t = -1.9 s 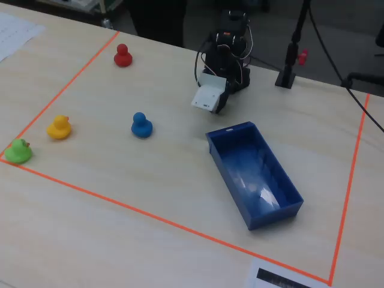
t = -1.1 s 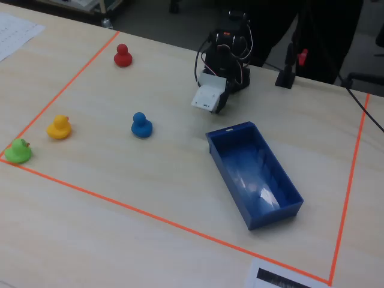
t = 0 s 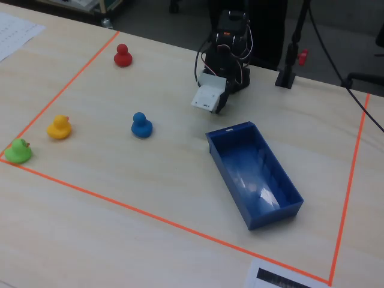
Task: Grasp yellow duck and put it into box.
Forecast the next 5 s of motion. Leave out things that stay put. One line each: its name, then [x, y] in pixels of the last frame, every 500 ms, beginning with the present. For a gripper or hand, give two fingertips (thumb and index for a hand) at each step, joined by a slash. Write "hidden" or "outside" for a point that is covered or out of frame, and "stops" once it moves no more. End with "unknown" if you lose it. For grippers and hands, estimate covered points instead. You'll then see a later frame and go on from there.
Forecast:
gripper: [213, 113]/[214, 113] [213, 113]/[214, 113] [213, 113]/[214, 113] [213, 113]/[213, 113] [188, 94]/[188, 94] [108, 66]/[117, 79] [100, 90]/[108, 111] [97, 104]/[105, 126] [79, 117]/[84, 139] [66, 121]/[70, 144] [59, 121]/[60, 144]

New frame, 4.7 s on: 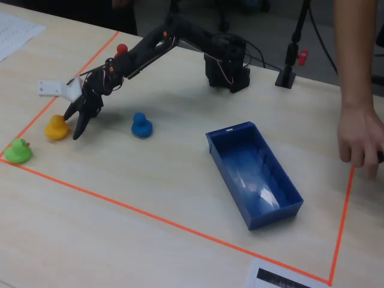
yellow rubber duck: [57, 128] [56, 127] [56, 126] [60, 113] [96, 103] [179, 101] hidden [254, 134] [257, 154] [256, 170] [248, 170]
human hand: [383, 150]/[372, 178] [383, 156]/[375, 178] [383, 162]/[377, 178] outside outside outside outside outside outside outside outside
gripper: [64, 120]/[65, 142] [58, 124]/[59, 147] [56, 130]/[56, 137] [55, 126]/[55, 128] [86, 105]/[86, 107] [179, 108]/[182, 109] [258, 109]/[262, 110] [249, 139]/[253, 140] [243, 153]/[261, 159] [218, 133]/[219, 133] [198, 112]/[198, 112]

